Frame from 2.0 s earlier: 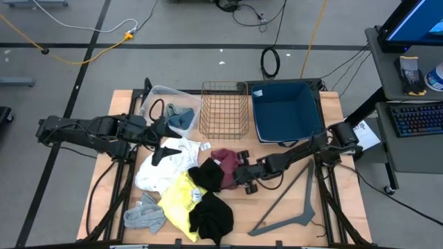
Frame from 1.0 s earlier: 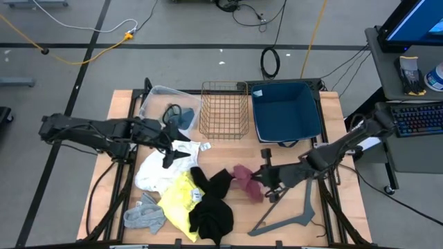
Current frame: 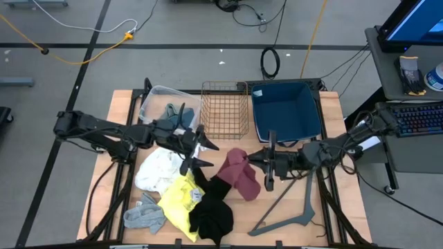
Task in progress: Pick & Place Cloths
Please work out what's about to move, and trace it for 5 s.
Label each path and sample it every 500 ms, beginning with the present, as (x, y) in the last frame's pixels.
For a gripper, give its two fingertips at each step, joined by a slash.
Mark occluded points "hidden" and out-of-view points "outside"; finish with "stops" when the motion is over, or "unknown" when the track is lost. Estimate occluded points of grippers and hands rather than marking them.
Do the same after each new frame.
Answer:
maroon cloth: (239, 174) (225, 162) (224, 164) (221, 160) (222, 162) (222, 165) (222, 167) (223, 165) (226, 159) (230, 142) (230, 130)
robot's left gripper: (219, 150)/(214, 165) (222, 150)/(217, 165) (222, 150)/(217, 165) (222, 152)/(216, 167) (223, 152)/(217, 167) (226, 160)/(224, 166) (223, 165)/(223, 166) (224, 160)/(224, 160) (228, 148)/(228, 148) (233, 130)/(233, 130) (233, 115)/(233, 115)
robot's right gripper: (242, 158)/(242, 158) (232, 150)/(232, 150) (223, 142)/(223, 142) (218, 141)/(218, 141) (219, 147)/(219, 147) (219, 148)/(219, 148) (218, 159)/(218, 156) (224, 176)/(224, 166) (236, 181)/(237, 169) (248, 184)/(248, 172) (258, 186)/(258, 175)

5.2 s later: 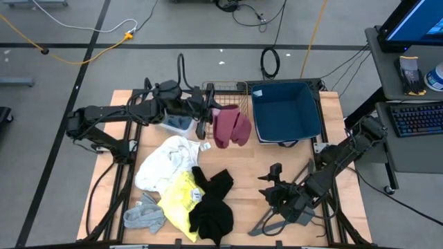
maroon cloth: (230, 126) (230, 110) (230, 96) (229, 96) (227, 102) (226, 107) (226, 113) (226, 116) (226, 117) stops
robot's left gripper: (233, 113)/(233, 113) (231, 96)/(231, 96) (233, 84)/(233, 84) (231, 82)/(231, 82) (227, 89)/(227, 89) (228, 96)/(228, 96) (228, 101)/(228, 101) (229, 106)/(229, 106) (227, 106)/(232, 110) (225, 97)/(232, 104) (218, 107)/(223, 117)

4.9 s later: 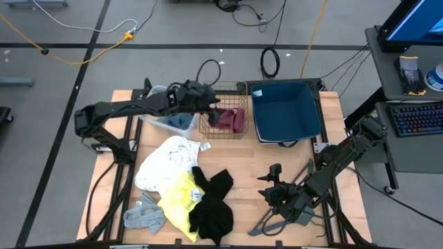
light grey cloth: (145, 214) (145, 214) (145, 214) (145, 214) (145, 214) (145, 214) (145, 214) (145, 214) (146, 213) (148, 213) (154, 214)
robot's left gripper: (220, 101)/(225, 110) (213, 136)/(215, 148) (201, 164)/(203, 176) (183, 179)/(188, 190) (158, 187)/(166, 196) (144, 203)/(154, 212) (143, 205)/(152, 215) (144, 208)/(153, 217) (148, 210)/(153, 217) (150, 215)/(150, 216) (153, 214)/(153, 214)
robot's right gripper: (258, 190)/(257, 178) (257, 191)/(257, 179) (257, 191)/(256, 179) (257, 190)/(256, 179) (252, 187)/(252, 175) (251, 188)/(251, 176) (250, 189)/(249, 177) stops

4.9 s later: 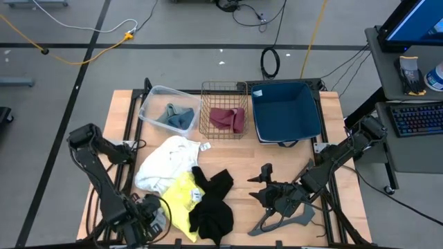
light grey cloth: (152, 216) (162, 209) (177, 194) (194, 181) (207, 175) (219, 177) (225, 177) (226, 171) (226, 170) (226, 168) (227, 165)
robot's left gripper: (152, 215)/(152, 215) (160, 205)/(160, 205) (169, 194)/(169, 194) (189, 181)/(189, 181) (203, 170)/(203, 170) (216, 169)/(216, 169) (223, 172)/(223, 172) (225, 171)/(225, 171) (225, 170)/(225, 170) (224, 169)/(223, 171) (215, 152)/(215, 164)
robot's right gripper: (249, 192)/(248, 180) (249, 192)/(248, 180) (244, 190)/(243, 178) (238, 191)/(237, 179) (233, 190)/(233, 177) (227, 185)/(227, 169) (224, 182)/(222, 166) (222, 175)/(221, 162) (222, 170)/(222, 168) (223, 169)/(223, 169) (224, 164)/(224, 164)

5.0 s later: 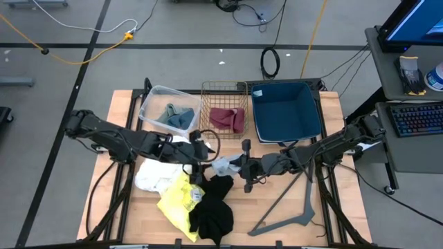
light grey cloth: (227, 165) (228, 153) (228, 135) (229, 117) (230, 104) (232, 99) (233, 96) (233, 96) (231, 101) (226, 110) (223, 115)
robot's left gripper: (215, 152)/(215, 164) (201, 144)/(204, 156) (187, 143)/(192, 154) (179, 154)/(184, 164) (180, 157)/(183, 168) (181, 158)/(182, 169) stops
robot's right gripper: (224, 164)/(224, 164) (226, 153)/(226, 153) (226, 133)/(226, 133) (227, 116)/(227, 116) (230, 100)/(230, 100) (232, 93)/(232, 93) (236, 90)/(236, 89) (236, 92)/(236, 92) (231, 98)/(231, 98) (225, 108)/(225, 108) (221, 113)/(221, 113)

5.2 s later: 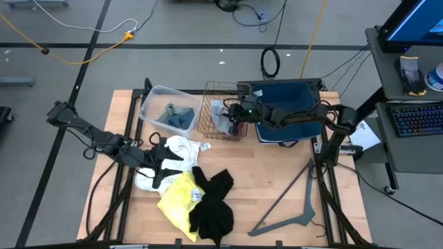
robot's left gripper: (184, 160)/(183, 172) (184, 160)/(183, 172) (184, 160)/(183, 172) (184, 161)/(183, 173) (184, 161)/(183, 173) (184, 161)/(183, 173) (184, 162)/(183, 174) (187, 165)/(186, 177) (189, 168)/(188, 180) (188, 172)/(187, 183) (186, 178)/(184, 190)
robot's right gripper: (221, 113)/(221, 113) (223, 111)/(223, 111) (221, 116)/(222, 110) (219, 116)/(221, 105) (213, 120)/(214, 113) (209, 111)/(209, 109) (206, 115)/(206, 115) (209, 112)/(209, 112) (216, 106)/(216, 106) (216, 112)/(216, 112) (235, 137)/(235, 137)

